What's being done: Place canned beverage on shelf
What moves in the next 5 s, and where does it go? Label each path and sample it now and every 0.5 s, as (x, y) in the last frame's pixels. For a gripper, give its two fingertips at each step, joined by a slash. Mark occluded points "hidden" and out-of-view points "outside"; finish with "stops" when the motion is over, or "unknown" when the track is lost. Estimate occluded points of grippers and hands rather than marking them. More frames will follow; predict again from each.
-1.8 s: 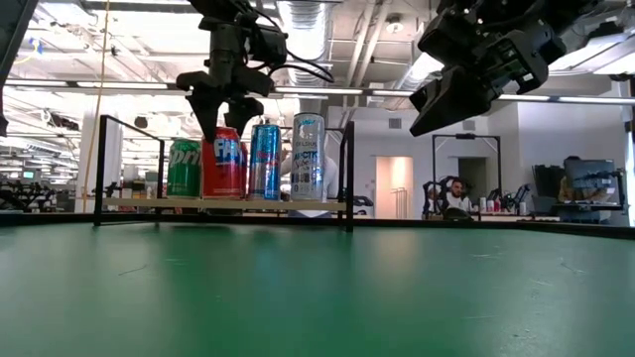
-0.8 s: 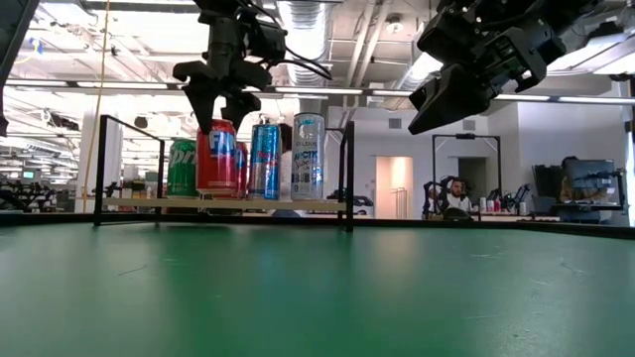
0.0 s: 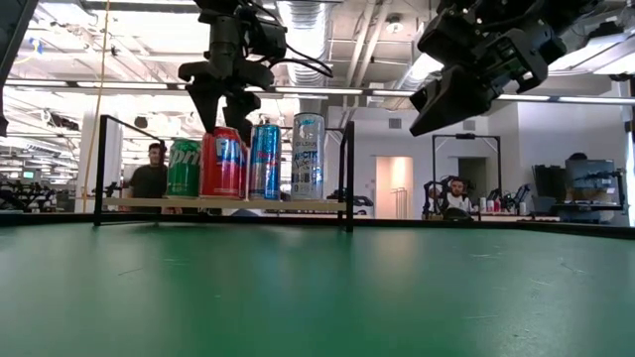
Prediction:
robot's left gripper: (234, 140)/(211, 133) (236, 124)/(227, 117) (217, 130)/(238, 123) (215, 131)/(236, 126) (214, 135)/(237, 130) (214, 146)/(235, 143) (220, 146)/(229, 142) (230, 145)/(224, 143) (236, 145)/(222, 142) stops

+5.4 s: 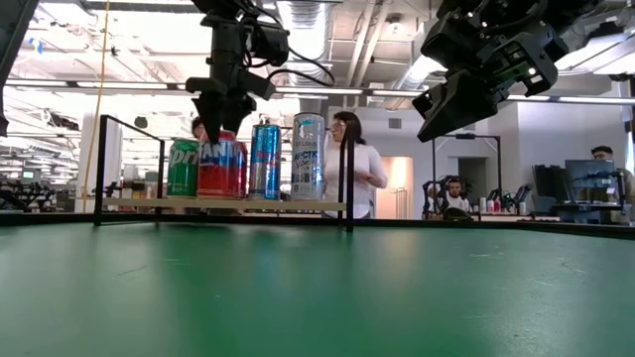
robot's left gripper: (231, 145)/(215, 143) (228, 145)/(210, 143) (226, 141)/(207, 141) (235, 104)/(225, 96) (214, 63)/(200, 41) outside outside (264, 13)/outside (266, 1)/outside outside outside
robot's right gripper: (420, 137)/(419, 137) (420, 137)/(419, 137) (420, 137)/(419, 137) (420, 137)/(419, 138) (438, 64)/(438, 65) outside outside outside outside outside outside

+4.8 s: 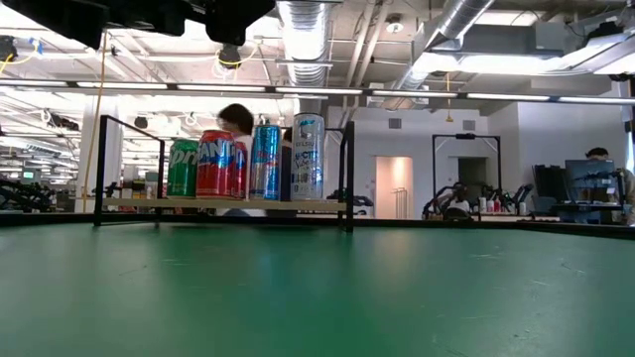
green Sprite can: hidden hidden hidden hidden (435, 180) (403, 187) (383, 188) stops
robot's left gripper: outside outside (266, 2)/outside (265, 16)/outside (255, 51)/(207, 27) (254, 66)/(217, 41) (265, 86)/(245, 70) (335, 97)/(328, 81) (382, 104)/(366, 95) (396, 111)/(380, 101) (352, 102)/(339, 97)
robot's right gripper: outside outside outside outside (452, 144)/(476, 160) (386, 152)/(413, 168) (380, 125)/(402, 151) (445, 87)/(453, 106) (474, 113)/(483, 133) (475, 119)/(484, 139) (440, 115)/(454, 132)

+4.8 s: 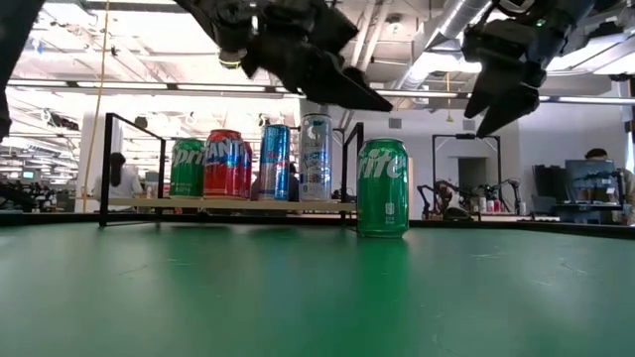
green Sprite can: (383, 188) (383, 188) (383, 188) (383, 188) (383, 188) (383, 188) (383, 188) (383, 188) (383, 188) (372, 187) (329, 181)
robot's left gripper: (386, 104)/(372, 98) (252, 132)/(235, 120) (169, 191)/(160, 186) (140, 201)/(140, 201) (131, 219)/(131, 219) (136, 209)/(136, 209) (136, 211)/(136, 211) (182, 206)/(182, 206) (288, 117)/(287, 117) (296, 122)/(284, 124) (295, 128)/(280, 126)
robot's right gripper: (466, 118)/(478, 138) (419, 144)/(433, 157) (397, 172)/(407, 179) (397, 174)/(403, 178) (398, 174)/(402, 178) (398, 175)/(403, 179) (400, 178)/(404, 182) (407, 190)/(411, 193) (413, 197)/(420, 200) (386, 228)/(391, 229) (324, 223)/(325, 225)

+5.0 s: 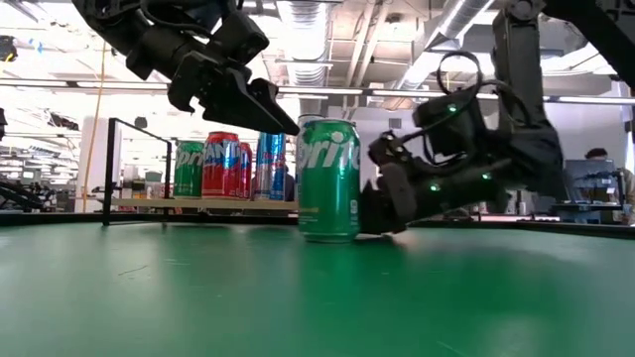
green Sprite can: (329, 181) (314, 178) (305, 177) (299, 177) (301, 177) (304, 177) (300, 178) (300, 178) (299, 178) (295, 177) (285, 171)
robot's left gripper: (295, 128)/(280, 126) (314, 117)/(294, 106) (331, 134)/(311, 123) (325, 107)/(295, 92) (320, 125)/(289, 114) (323, 116)/(289, 102) (321, 104)/(287, 91) (319, 118)/(289, 108) (318, 130)/(287, 121) (319, 139)/(288, 130) (312, 118)/(286, 109)
robot's right gripper: (324, 223)/(325, 225) (297, 230)/(299, 232) stops

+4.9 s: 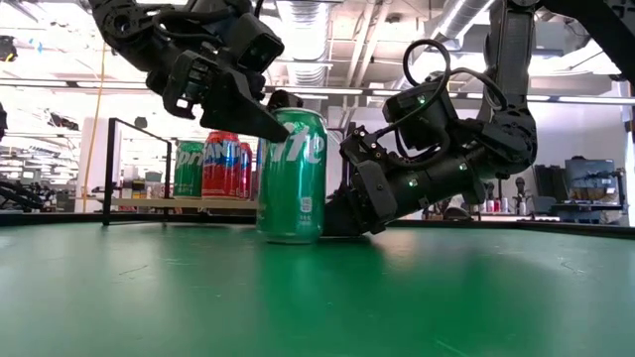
green Sprite can: (293, 177) (256, 150) (219, 123) (192, 106) (180, 103) (175, 111) (174, 127) (173, 143) (172, 159) stops
robot's left gripper: (315, 134)/(289, 126) (264, 77)/(248, 69) (233, 79)/(221, 70) (205, 79)/(191, 71) (197, 77)/(189, 74) (190, 79)/(186, 76) (182, 97)/(190, 99) (177, 114)/(189, 117) (177, 132)/(190, 137) stops
robot's right gripper: (298, 233)/(300, 235) (298, 233)/(300, 235) (285, 218)/(288, 223) (257, 190)/(261, 198) (240, 164)/(247, 173) (238, 172)/(245, 180) (239, 172)/(246, 181) (241, 184)/(248, 191) stops

